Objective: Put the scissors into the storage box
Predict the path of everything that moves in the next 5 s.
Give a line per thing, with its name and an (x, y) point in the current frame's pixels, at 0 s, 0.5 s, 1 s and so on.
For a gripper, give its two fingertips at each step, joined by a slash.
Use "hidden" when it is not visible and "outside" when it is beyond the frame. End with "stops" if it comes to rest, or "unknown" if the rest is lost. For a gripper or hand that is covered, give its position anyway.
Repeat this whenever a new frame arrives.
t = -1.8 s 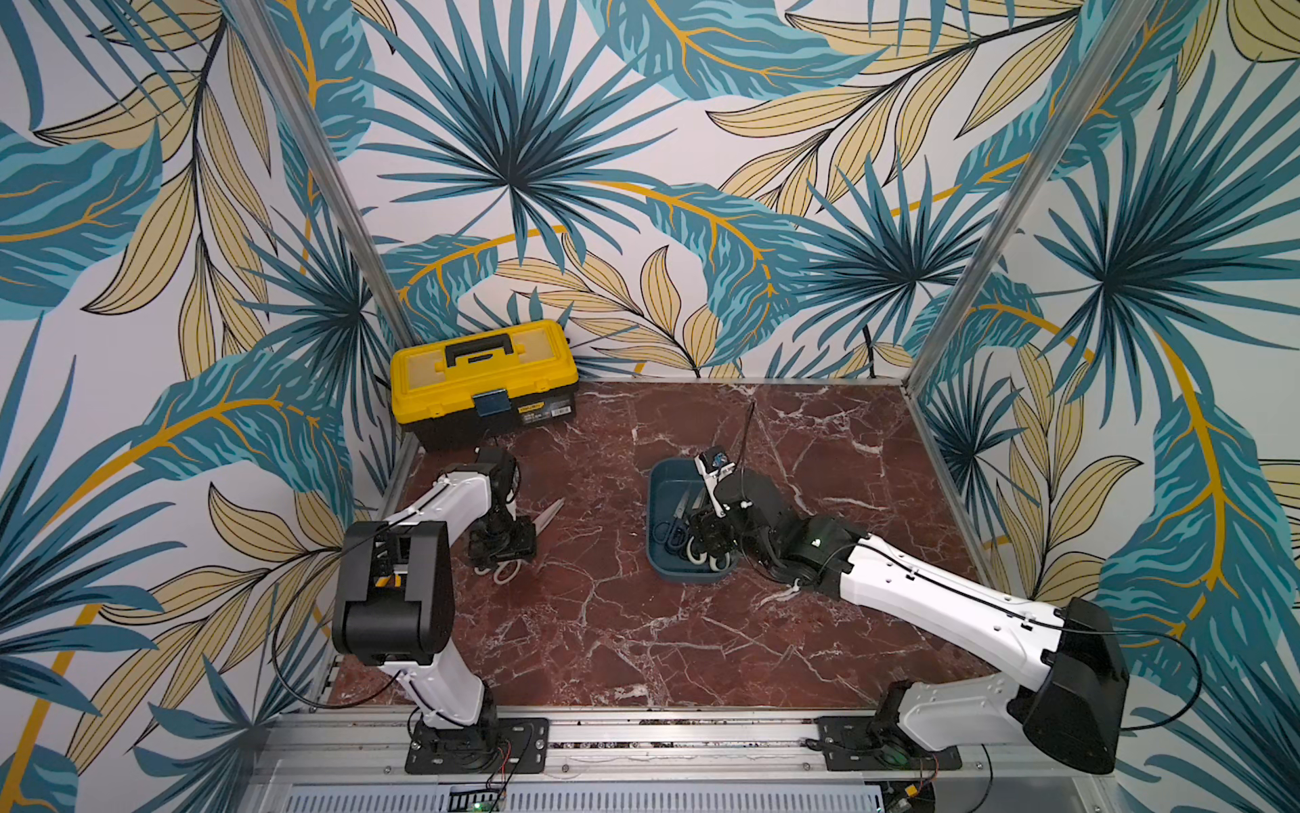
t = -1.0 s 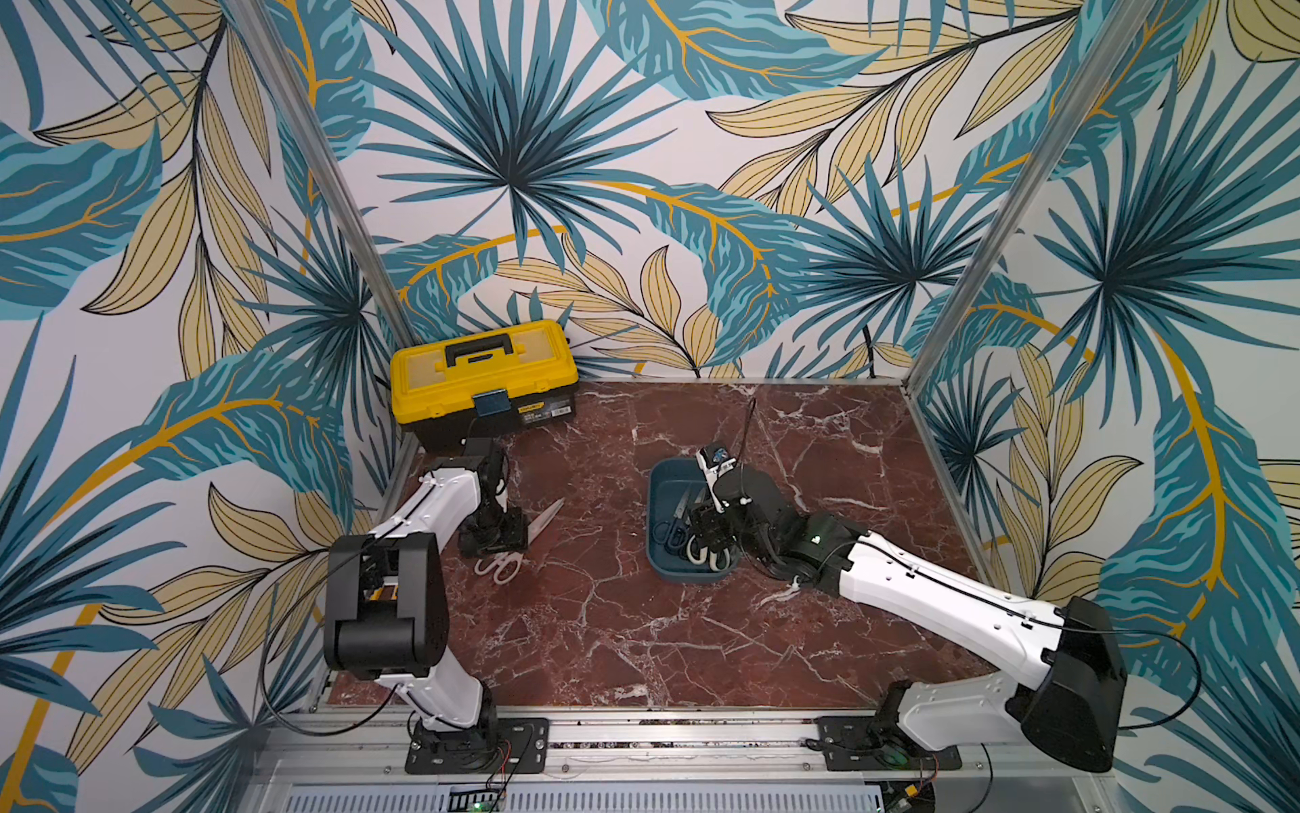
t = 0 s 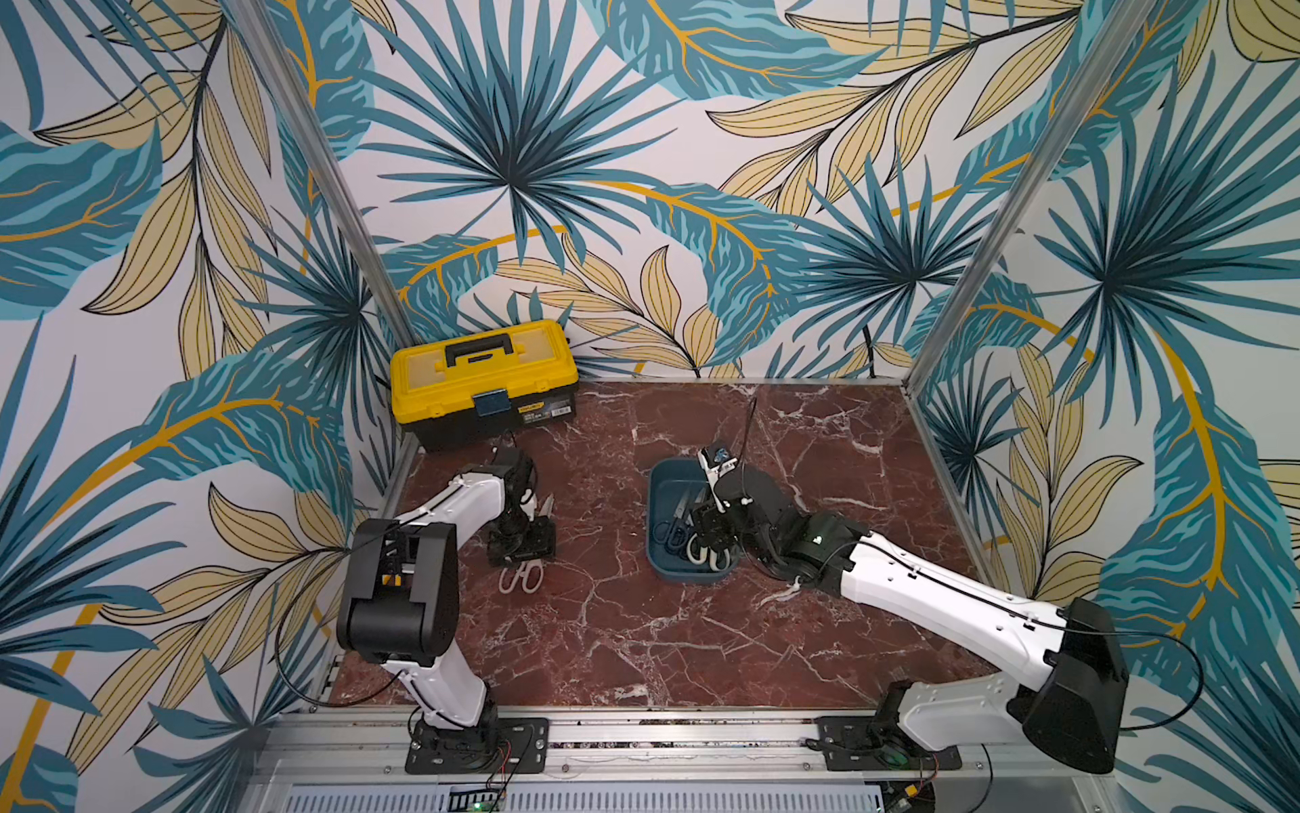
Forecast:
large beige-handled scissors: (530, 551) (530, 551) (531, 551) (541, 543) (582, 505) (679, 516) (693, 518) stops
left gripper: (508, 557)/(540, 553) (503, 561)/(535, 557) (509, 563)/(536, 559) (529, 556)/(545, 554) (573, 521)/(587, 521) (674, 527)/(688, 527) (683, 526)/(703, 526) (677, 523)/(703, 523) (563, 493)/(594, 489) (459, 510)/(485, 506) (459, 486)/(488, 479)
right gripper: (691, 524)/(703, 549) (691, 524)/(703, 549) (692, 524)/(704, 549) (692, 523)/(705, 548) (702, 517)/(714, 541) (752, 502)/(817, 500) (759, 501)/(831, 495) (758, 502)/(829, 496) (720, 509)/(741, 528) (693, 506)/(715, 510) (693, 502)/(715, 506)

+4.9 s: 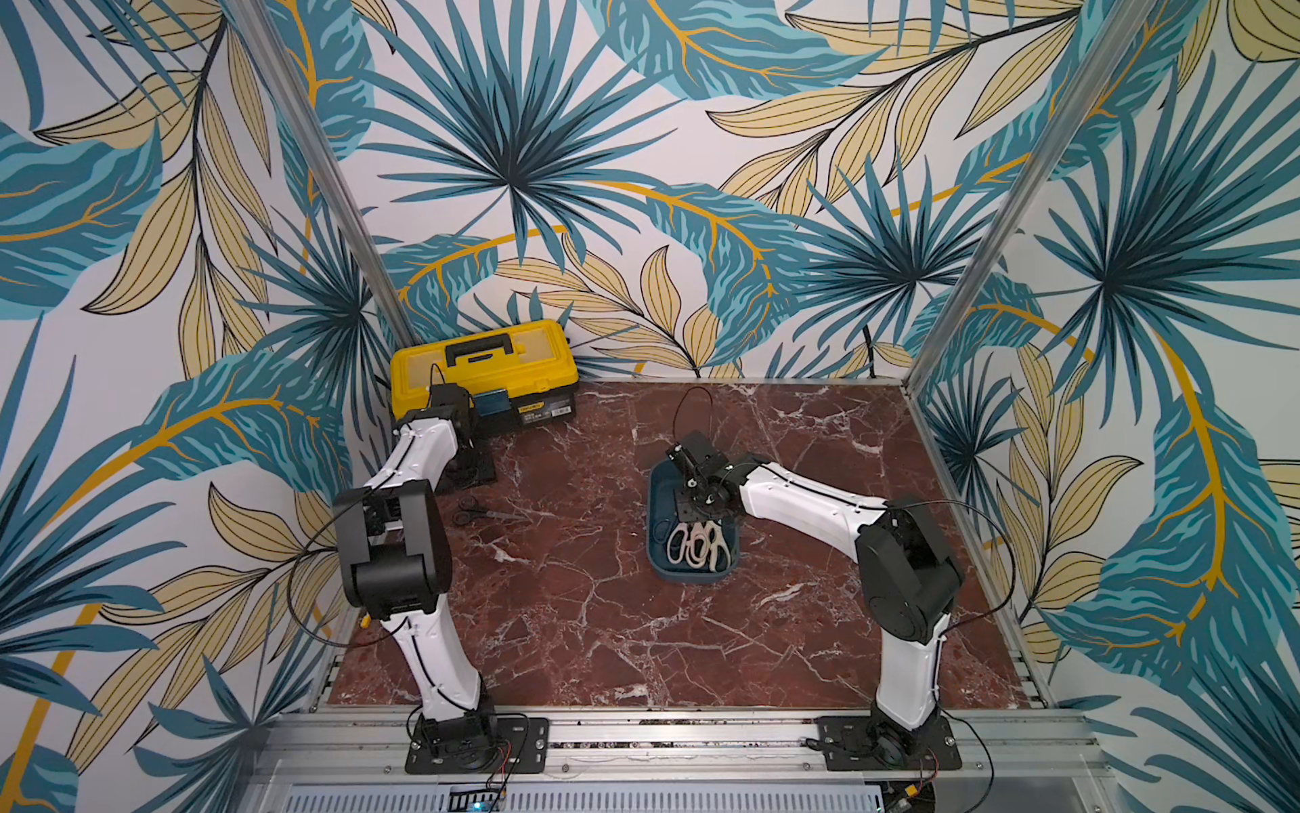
small black-handled scissors: (479, 512) (479, 512) (479, 512) hidden (475, 512) (474, 512) (527, 583) (577, 634) stops
left gripper: (459, 484)/(487, 478) (459, 494)/(490, 486) (467, 512)/(496, 506) (492, 546)/(522, 540) (469, 510)/(498, 504) (463, 509)/(487, 503) (496, 562)/(519, 557) (528, 560)/(560, 556) (568, 587)/(599, 593) (589, 605)/(617, 616) (584, 602)/(613, 612)
right gripper: (693, 502)/(715, 506) (695, 504)/(717, 508) (705, 496)/(729, 500) (719, 503)/(742, 507) (721, 506)/(743, 510) (735, 510)/(758, 514) (736, 509)/(759, 513) (734, 507)/(756, 511) (737, 512)/(762, 517) stops

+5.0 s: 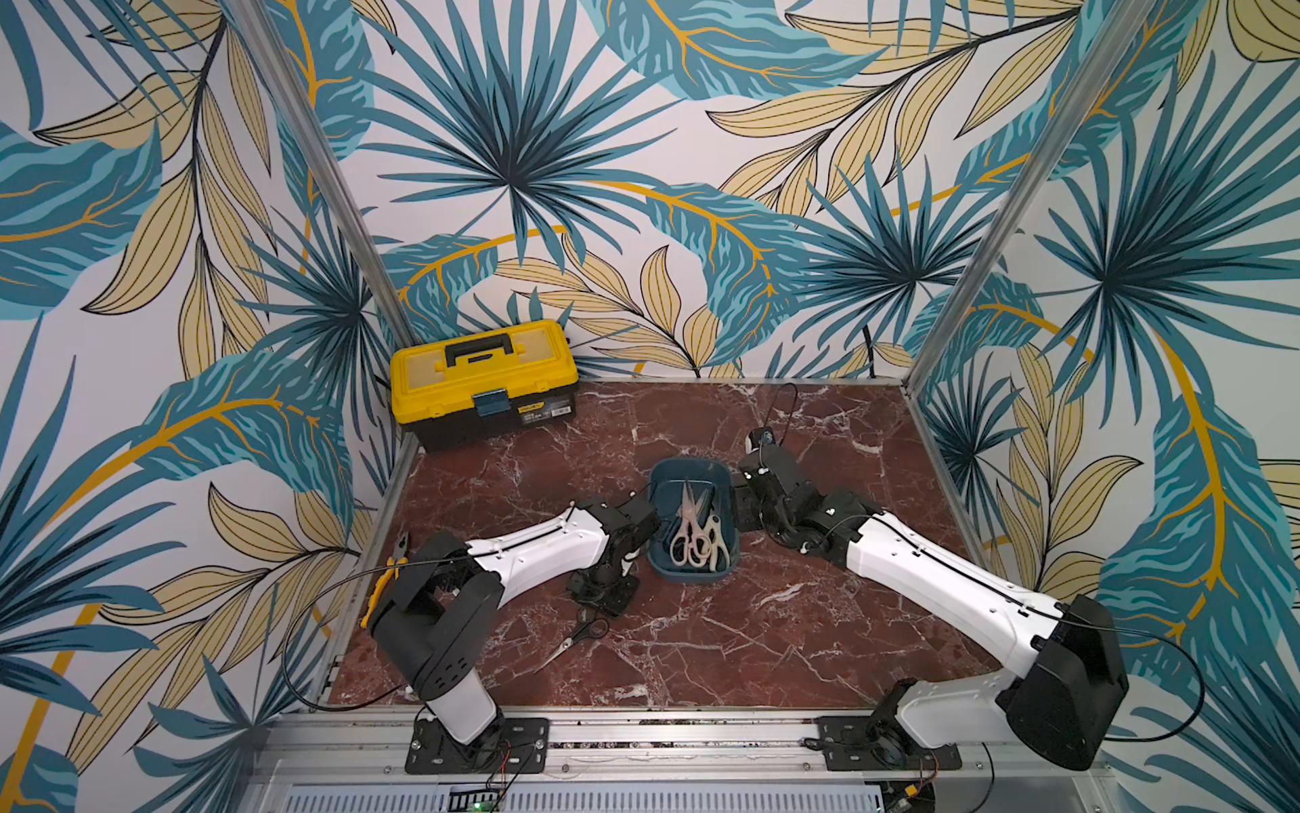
small black-handled scissors: (577, 634) (577, 634) (576, 633) (575, 632) (574, 632) (573, 632) (574, 634) (575, 636) (576, 615) (630, 515) (676, 503)
left gripper: (585, 602)/(613, 612) (577, 608)/(603, 616) (580, 609)/(603, 616) (583, 610)/(603, 616) (584, 612)/(602, 618) (585, 614)/(601, 620) (586, 613)/(602, 619) (587, 612)/(603, 618) (587, 594)/(602, 600) (641, 502)/(655, 508) (682, 485)/(696, 486)
right gripper: (741, 518)/(766, 522) (741, 520)/(766, 524) (741, 520)/(766, 524) (741, 520)/(766, 524) (740, 520)/(765, 524) (739, 520)/(764, 524) (739, 520)/(764, 524) (739, 520)/(764, 524) (739, 520)/(764, 524) (744, 512)/(774, 516) (773, 504)/(825, 504)

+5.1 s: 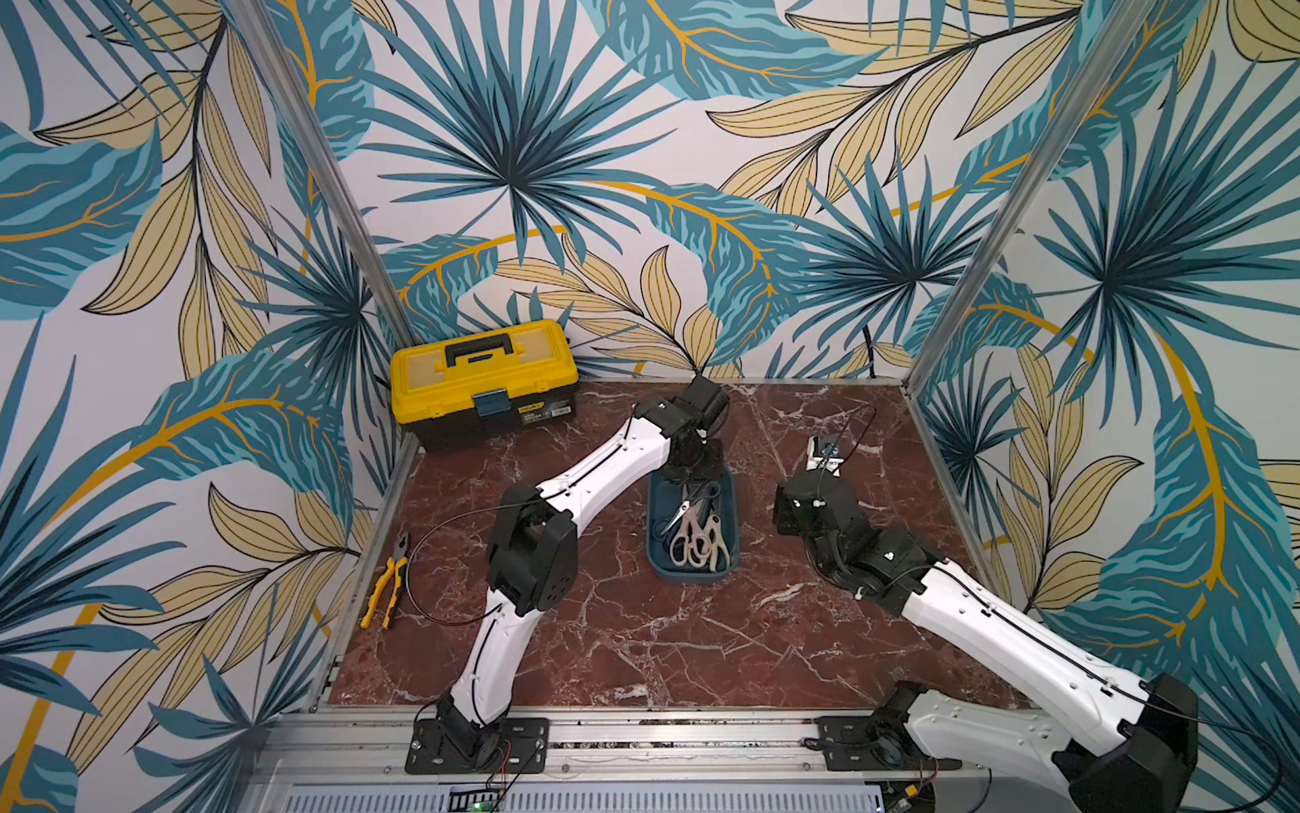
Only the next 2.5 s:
left gripper: (689, 486)/(703, 486) (668, 478)/(697, 476) (628, 429)/(658, 421) (457, 528)/(538, 524) (447, 538)/(522, 526) (465, 518)/(532, 512)
right gripper: (780, 502)/(837, 502) (772, 500)/(837, 500) (764, 496)/(831, 494) (794, 508)/(865, 506) (813, 508)/(883, 508) (815, 504)/(882, 504)

